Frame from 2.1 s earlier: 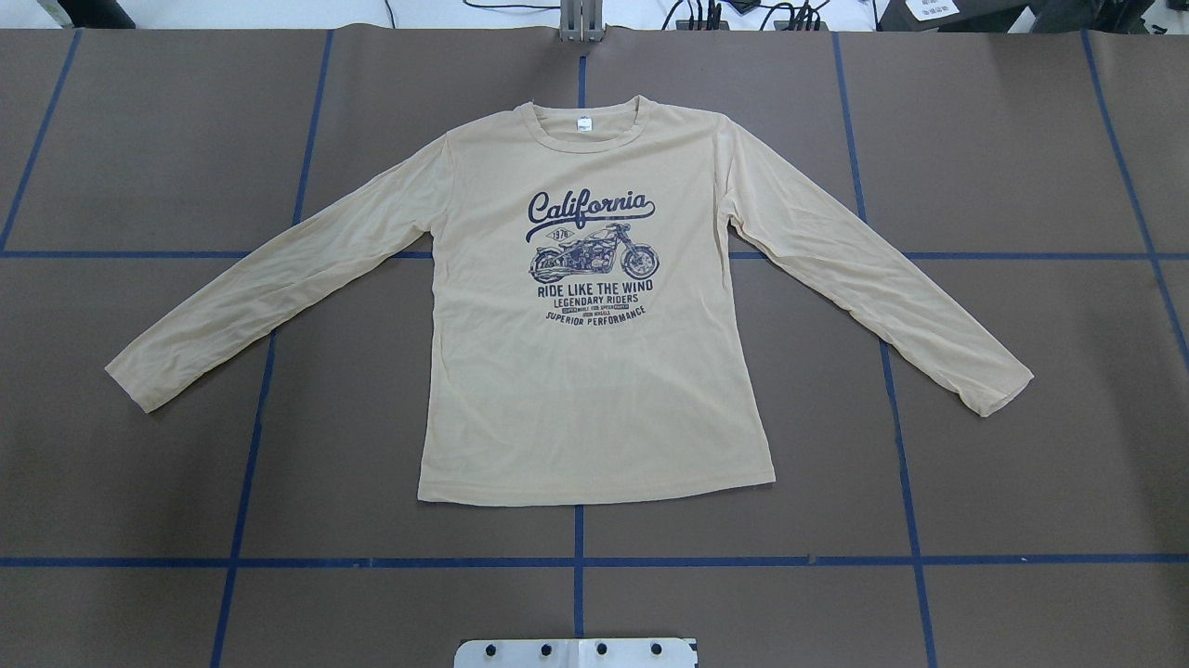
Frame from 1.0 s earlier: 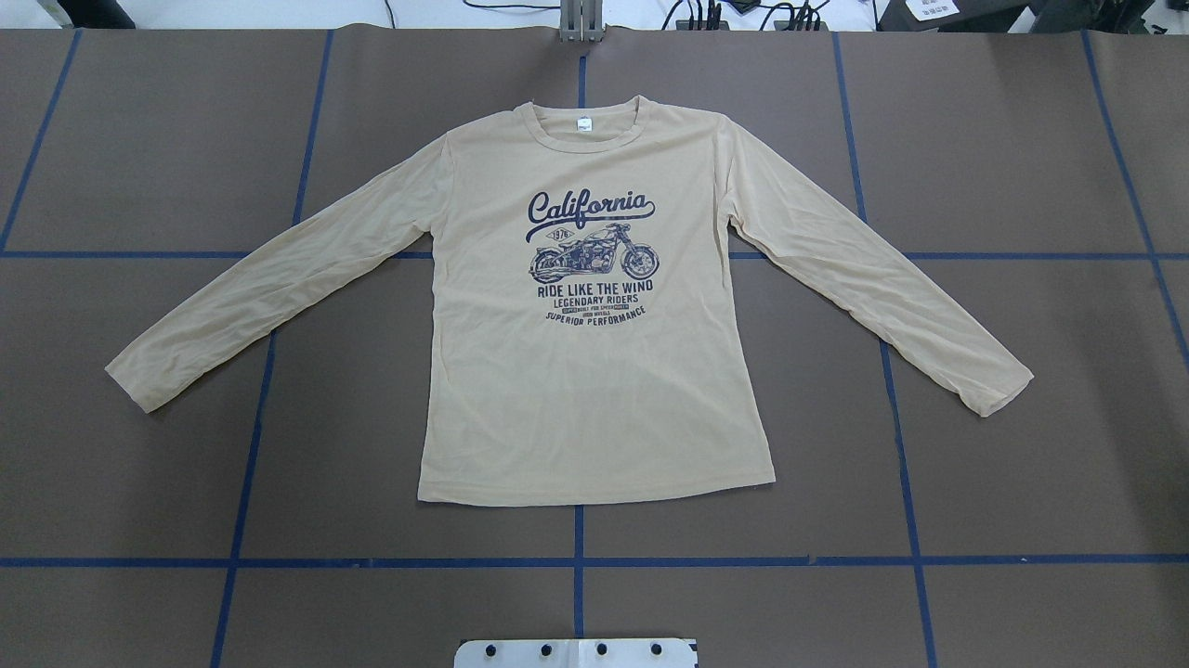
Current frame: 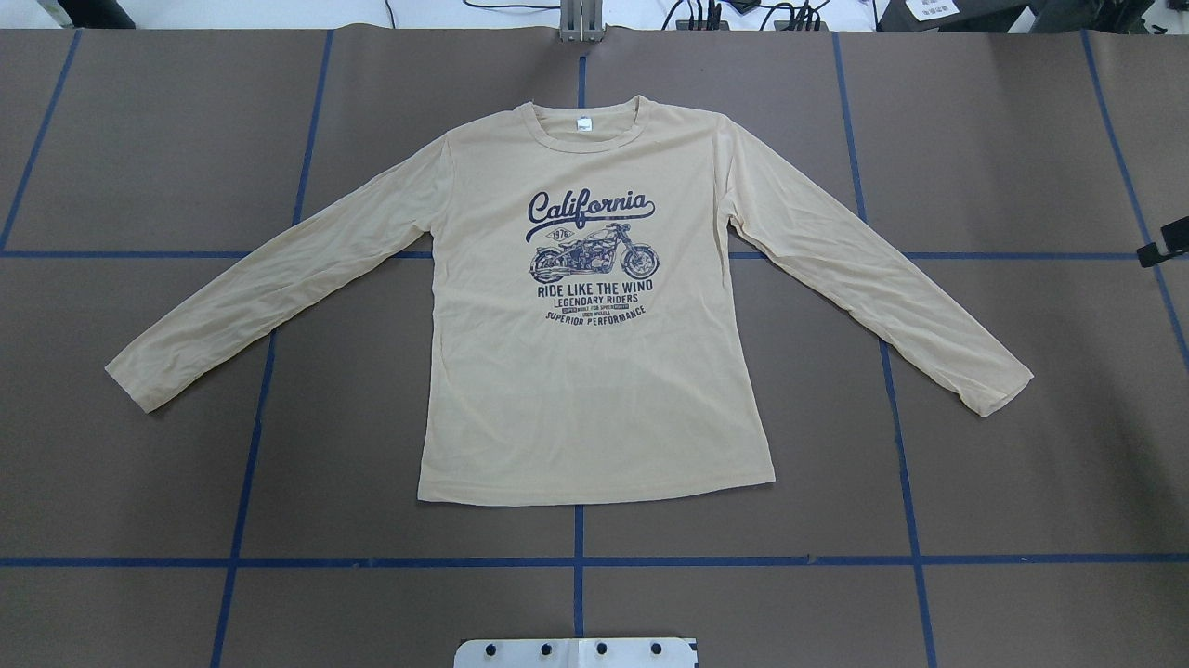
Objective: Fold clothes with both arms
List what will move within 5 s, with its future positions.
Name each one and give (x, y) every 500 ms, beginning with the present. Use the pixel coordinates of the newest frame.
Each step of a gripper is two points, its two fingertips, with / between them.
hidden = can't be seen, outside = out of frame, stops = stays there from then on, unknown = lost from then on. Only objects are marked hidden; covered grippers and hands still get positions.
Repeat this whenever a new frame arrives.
robot's right gripper: (1126, 262)/(1187, 260) (1010, 300)/(1071, 301) (987, 334)/(1047, 336) (982, 362)/(1041, 361) (979, 371)/(1035, 369) (984, 374)/(1024, 373) (984, 374)/(1016, 373) (994, 369)/(995, 369) (985, 353)/(986, 353) (943, 293)/(944, 293) (853, 211)/(854, 211)

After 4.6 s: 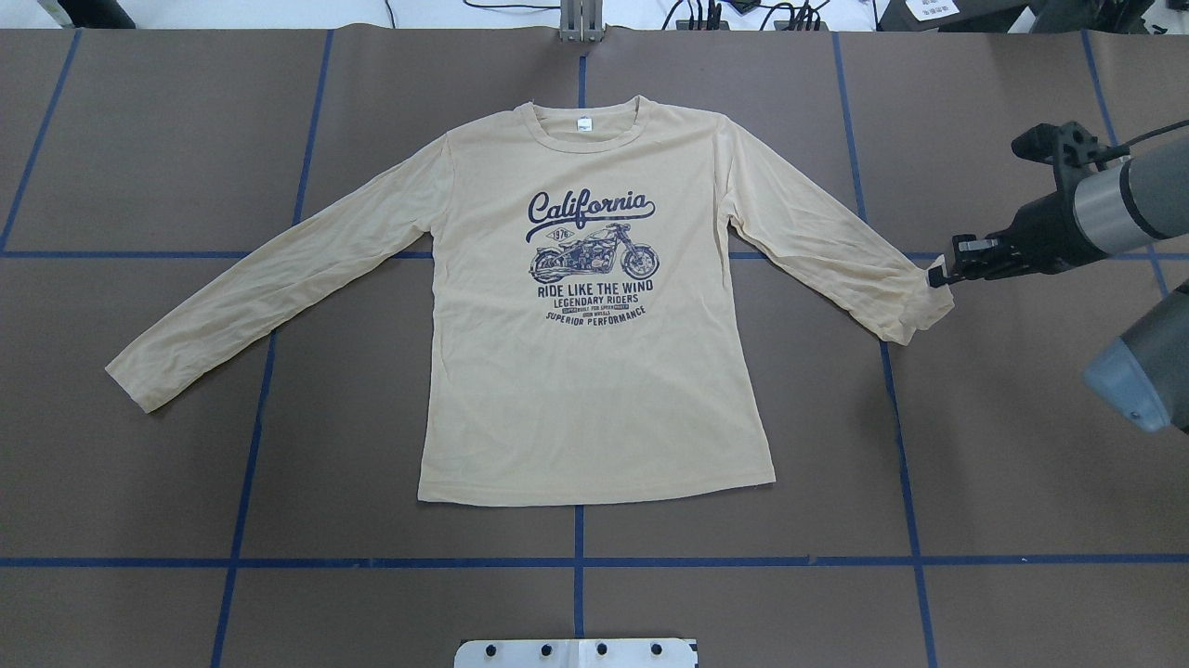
beige long-sleeve shirt: (574, 299) (567, 298) (562, 297) (559, 297) (557, 297) (553, 296) stops
robot's right gripper: (929, 277)/(930, 277) (834, 196)/(835, 197) (776, 157)/(777, 157) (738, 125)/(739, 125) (701, 89)/(702, 89) (681, 69)/(682, 69) (621, 46)/(623, 46) (580, 103)/(582, 103) (539, 114)/(541, 114) (494, 145)/(495, 145) (459, 143)/(460, 143)

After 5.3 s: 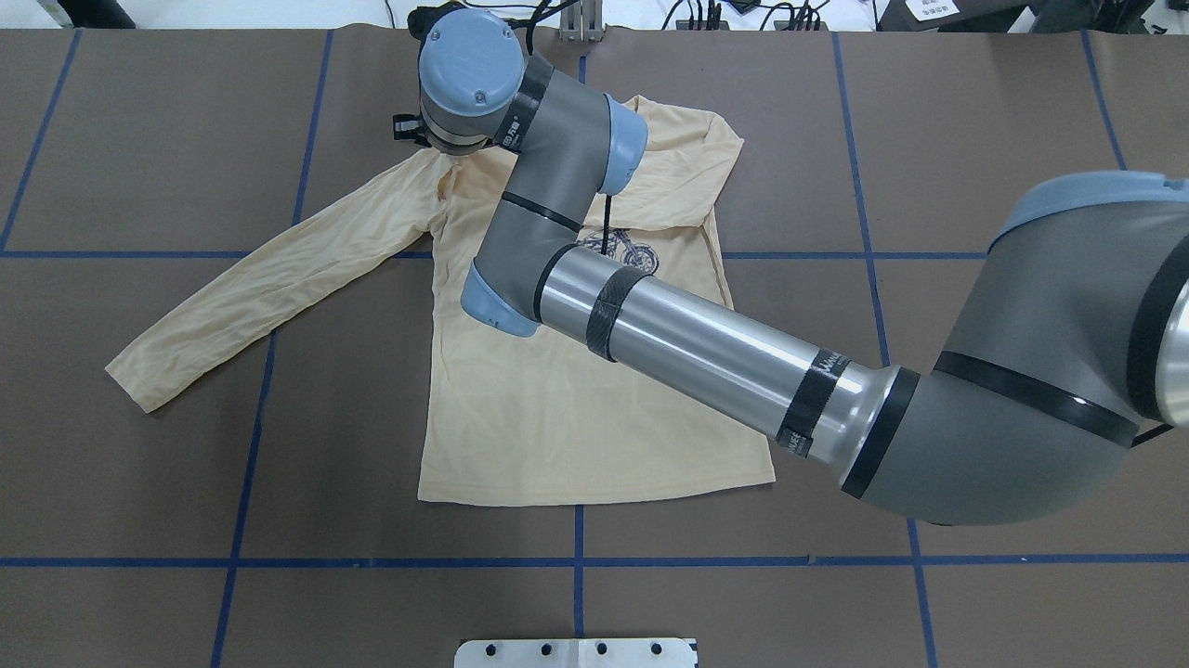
robot's left gripper: outside outside outside outside/(24, 171) (70, 254)/(133, 246) (83, 320)/(153, 309) (75, 356)/(145, 344) (86, 373)/(155, 363) (94, 376)/(156, 367) (102, 379)/(158, 371) (120, 377)/(151, 373)
robot's right gripper: (444, 145)/(454, 145) (407, 144)/(464, 144) (396, 140)/(468, 146) (440, 137)/(511, 145) (519, 128)/(591, 140) (609, 148)/(682, 160) (663, 156)/(735, 167) (666, 153)/(739, 163) stops

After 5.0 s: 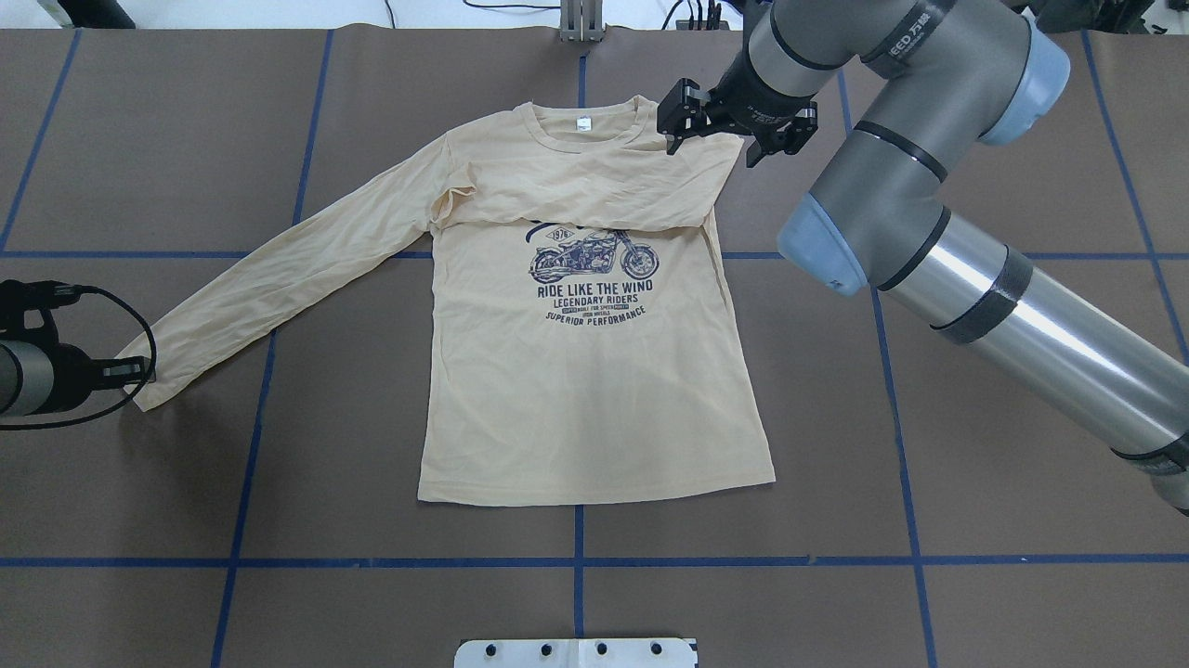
robot's left gripper: (120, 377)/(151, 373) (140, 373)/(142, 373) (148, 373)/(149, 373) (139, 375)/(141, 375) (122, 375)/(154, 370) (100, 378)/(171, 367) (100, 382)/(171, 370) (97, 384)/(168, 373) (102, 383)/(164, 373) (116, 382)/(158, 375) (140, 377)/(143, 376)

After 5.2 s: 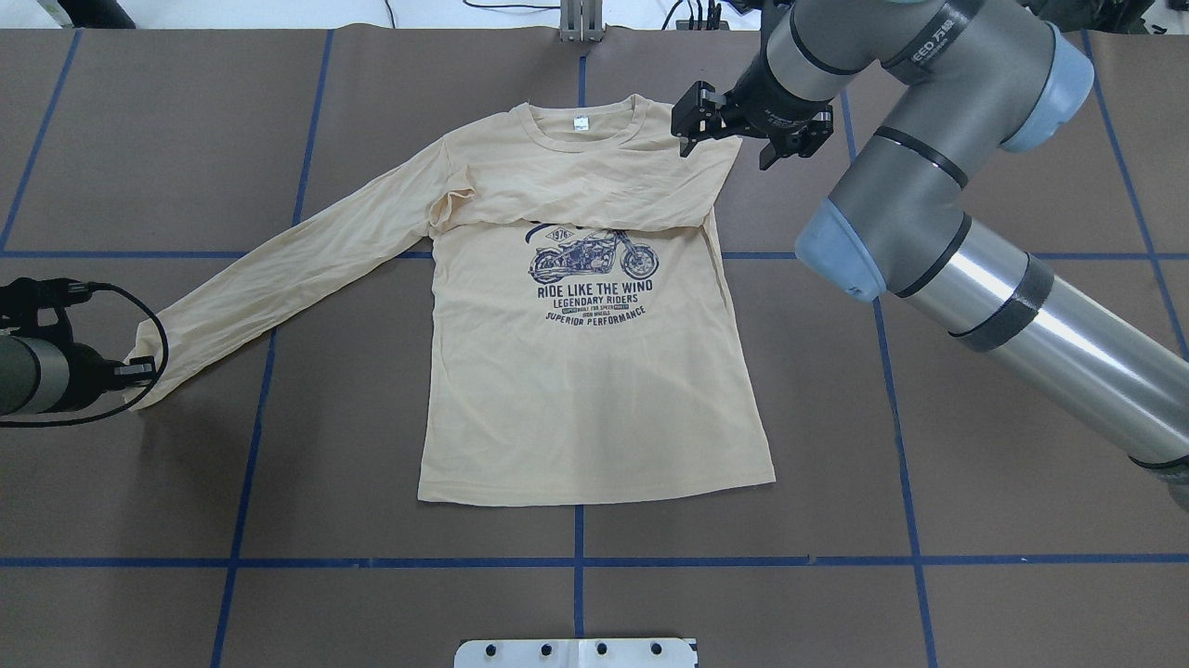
beige long-sleeve shirt: (548, 302) (551, 300) (558, 299) (567, 296) (576, 295) (585, 297) stops
robot's left gripper: (143, 374)/(146, 374) (153, 334)/(155, 334) (191, 218)/(193, 217) (248, 128)/(251, 126) (319, 93)/(321, 91) (434, 70)/(437, 67) (537, 107)/(540, 105) (584, 100)/(587, 97) (605, 79)/(607, 76) (646, 136)/(648, 134) (669, 179)/(671, 176)
robot's right gripper: (688, 153)/(761, 165) (720, 163)/(793, 175) (794, 180)/(866, 194) (835, 206)/(908, 215) (845, 211)/(918, 220) (868, 224)/(941, 231) (891, 234)/(963, 239) (903, 236)/(976, 240) stops

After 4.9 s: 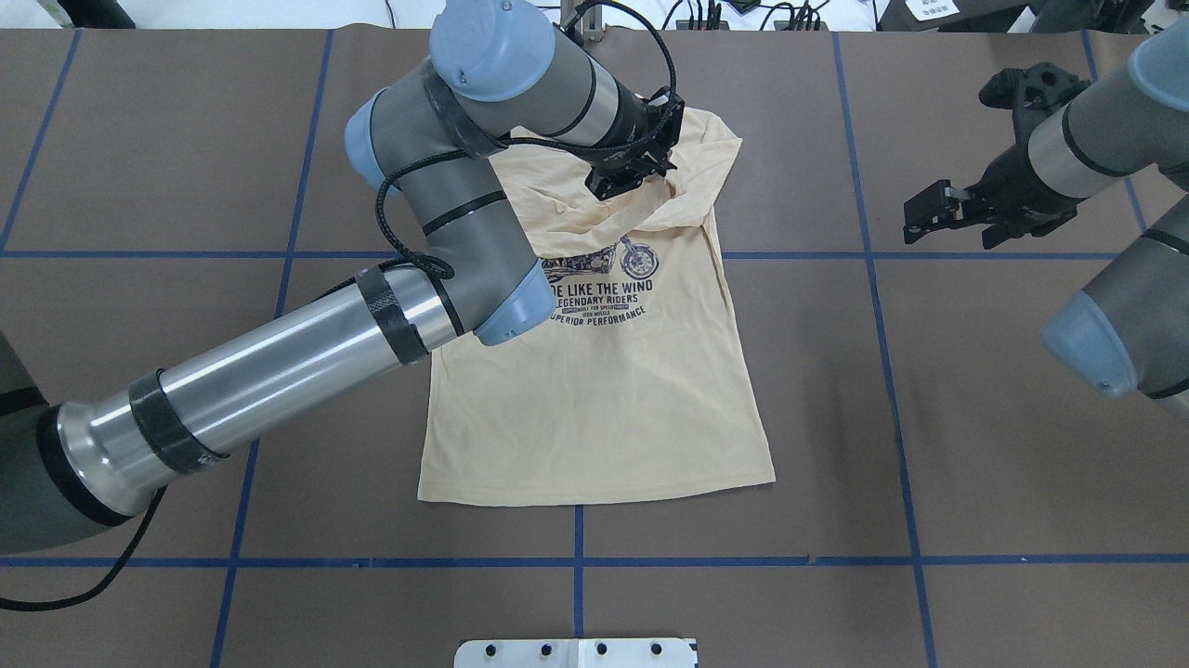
robot's left gripper: (665, 169)/(667, 167) (683, 196)/(685, 194) (691, 219)/(693, 217) (694, 236)/(699, 230) (677, 263)/(726, 217) (598, 298)/(650, 248) (480, 340)/(531, 296) (432, 364)/(480, 323) (436, 366)/(484, 325) stops
robot's right gripper: (908, 237)/(981, 241) (908, 237)/(981, 241) (907, 237)/(980, 241) (903, 235)/(976, 239) (894, 232)/(966, 236) (863, 247)/(934, 255) (790, 321)/(859, 335) (752, 411)/(818, 425) (726, 454)/(791, 464) (729, 461)/(796, 471) (720, 459)/(785, 470)

